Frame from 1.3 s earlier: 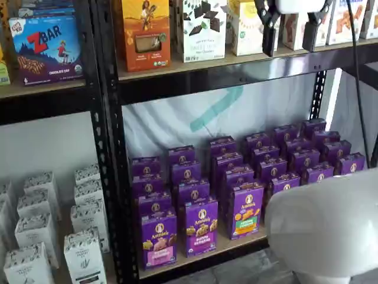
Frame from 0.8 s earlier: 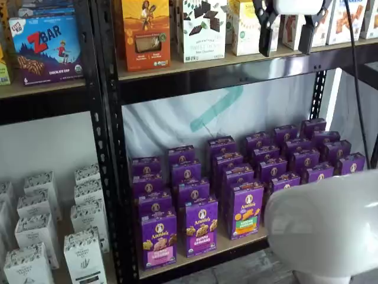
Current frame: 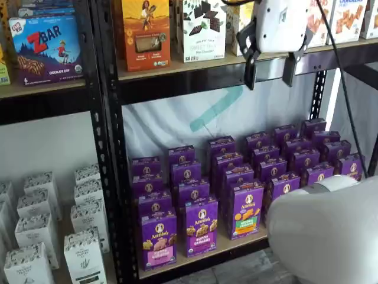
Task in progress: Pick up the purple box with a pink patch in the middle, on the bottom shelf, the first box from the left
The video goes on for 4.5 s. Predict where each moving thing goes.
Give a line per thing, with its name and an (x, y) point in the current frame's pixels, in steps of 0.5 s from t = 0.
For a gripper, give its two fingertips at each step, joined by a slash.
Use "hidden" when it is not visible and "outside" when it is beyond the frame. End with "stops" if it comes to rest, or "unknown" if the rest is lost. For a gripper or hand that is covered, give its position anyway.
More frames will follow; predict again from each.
robot gripper: (250, 89)/(289, 86) (241, 114)/(278, 108) (233, 145)/(269, 140) (225, 182)/(259, 176) (217, 204)/(250, 197) (209, 221)/(242, 214) (202, 233)/(234, 226) (198, 235)/(229, 229) (190, 231)/(219, 224) (181, 230)/(207, 222)

